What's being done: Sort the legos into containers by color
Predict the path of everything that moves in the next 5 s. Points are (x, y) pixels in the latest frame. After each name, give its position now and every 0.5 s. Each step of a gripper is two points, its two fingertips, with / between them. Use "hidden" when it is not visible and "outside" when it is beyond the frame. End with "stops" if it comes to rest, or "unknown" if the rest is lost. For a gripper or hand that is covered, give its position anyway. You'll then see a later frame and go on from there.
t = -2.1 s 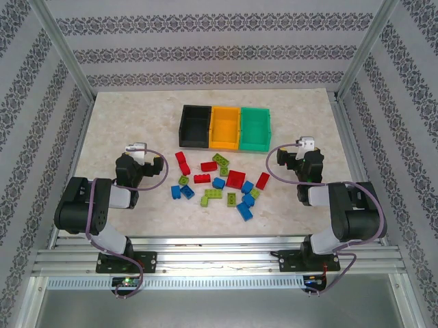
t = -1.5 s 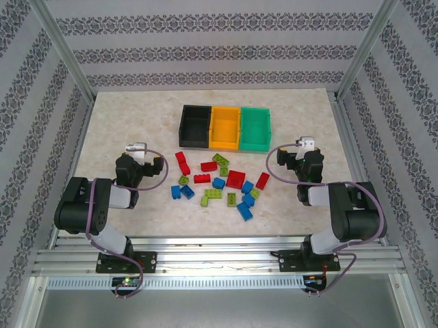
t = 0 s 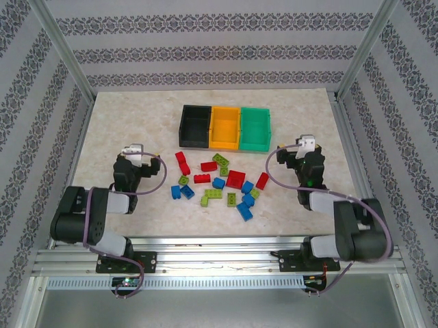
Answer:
small red brick: (185, 169) (185, 169) (185, 169) (184, 169) (184, 170) (183, 171) hidden hidden (192, 121) stops
robot's left gripper: (131, 153)/(154, 154) (121, 144)/(145, 139) (140, 162)/(159, 153) (162, 174)/(182, 167) (175, 170)/(191, 168) (180, 171)/(187, 171) (186, 144)/(193, 144) (185, 125)/(202, 126) (170, 136)/(187, 138) (164, 145)/(180, 146) (164, 146)/(181, 147)
robot's right gripper: (283, 145)/(307, 144) (281, 143)/(303, 146) (273, 150)/(292, 156) (261, 157)/(280, 161) (256, 157)/(277, 160) (255, 157)/(275, 160) (255, 158)/(275, 160) (253, 158)/(274, 160) (249, 159)/(270, 161) (238, 171)/(258, 170) (224, 193)/(245, 185)

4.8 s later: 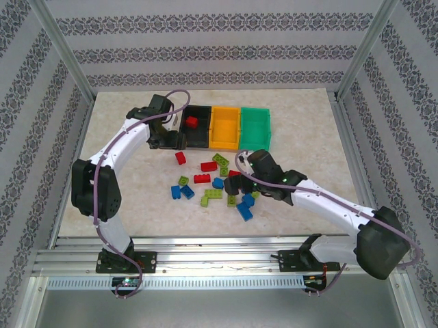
lime green brick: (231, 200) (231, 200) hidden hidden hidden (224, 129) (225, 132) stops
long blue brick: (244, 212) (244, 212) (244, 212) (244, 212) (244, 212) (244, 212) (244, 212) (244, 212) hidden hidden (247, 147)
robot's right gripper: (228, 183)/(249, 178) (220, 199)/(236, 192) (224, 201)/(237, 196) (227, 200)/(232, 197) (225, 149)/(229, 149) (220, 133)/(231, 131) (234, 174)/(245, 172) (240, 211)/(252, 207) (241, 218)/(252, 214) (235, 203)/(241, 200) (243, 138)/(249, 138)

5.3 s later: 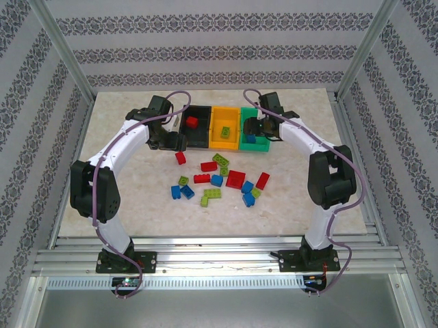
red brick: (181, 158) (181, 158) (181, 158) (181, 158) (178, 157) (177, 152) (181, 140) (185, 129) (190, 120) hidden hidden
long blue brick: (250, 136) (258, 128) stops
robot's left gripper: (165, 147)/(181, 148) (163, 148)/(180, 149) (159, 148)/(176, 151) (161, 158)/(177, 161) (167, 158)/(182, 159) (172, 162)/(186, 164) (175, 162)/(183, 163) (178, 147)/(185, 148) (182, 114)/(196, 116) (179, 151)/(194, 153) (194, 172)/(210, 182)
robot's right gripper: (247, 129)/(259, 130) (239, 155)/(252, 153) (237, 160)/(249, 156) (235, 160)/(248, 157) (231, 161)/(243, 157) (226, 163)/(238, 157) (226, 163)/(239, 157) (227, 163)/(239, 157) (226, 162)/(239, 156) (228, 161)/(241, 156) (230, 159)/(243, 155)

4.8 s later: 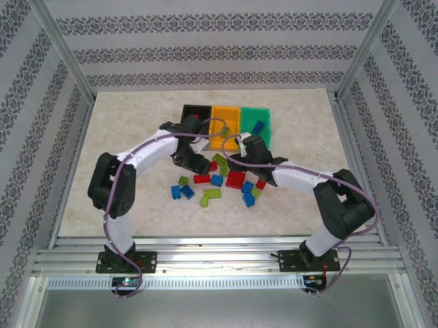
long narrow red brick: (202, 178) (202, 178) (202, 178) hidden hidden hidden (195, 126) hidden hidden hidden hidden
robot's left gripper: (190, 167)/(204, 173) (192, 171)/(208, 182) (196, 174)/(206, 182) (200, 178)/(204, 182) (201, 174)/(204, 177) (202, 139)/(206, 140) (189, 119)/(205, 121) (182, 142)/(197, 144) (193, 164)/(210, 168) (194, 165)/(213, 167) (199, 168)/(218, 167)

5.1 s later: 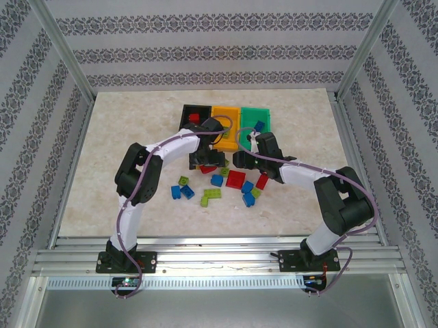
red brick: (208, 168) (208, 168) (206, 168) (206, 167) hidden hidden (189, 121) stops
red brick: (262, 181) (262, 181) (262, 181) (262, 181) (262, 181) (262, 181) (262, 181) (262, 181) hidden hidden (215, 129)
robot's left gripper: (199, 168)/(219, 167) (200, 168)/(217, 167) (199, 170)/(214, 170) (198, 163)/(212, 163) (185, 112)/(201, 111) (176, 129)/(196, 128) (169, 135)/(192, 135) (168, 140)/(191, 142) (168, 142)/(191, 144) (167, 141)/(190, 144) (154, 136)/(178, 137)
robot's right gripper: (235, 157)/(248, 157) (234, 157)/(246, 156) (234, 157)/(247, 157) (235, 157)/(247, 157) (235, 157)/(247, 156) (236, 156)/(248, 156) (243, 162)/(256, 163) (260, 176)/(274, 177) (255, 178)/(266, 179) (247, 170)/(251, 170) (211, 131)/(216, 131)

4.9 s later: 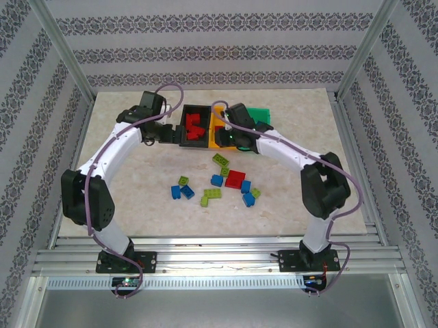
red brick: (219, 133) (197, 113) (198, 119) (199, 124) (200, 127) stops
wide red brick: (236, 178) (236, 178) (236, 178) (236, 178) (236, 178) (235, 178) hidden hidden hidden (194, 124) (194, 124)
robot's right gripper: (218, 138)/(222, 138) (195, 115)/(204, 115) (199, 126)/(210, 125) (203, 133)/(214, 132) (223, 174)/(235, 170) (233, 180)/(246, 174) (237, 174)/(250, 171) (236, 172)/(246, 169) (233, 169)/(240, 168) (201, 131)/(208, 129) (194, 136)/(207, 134)

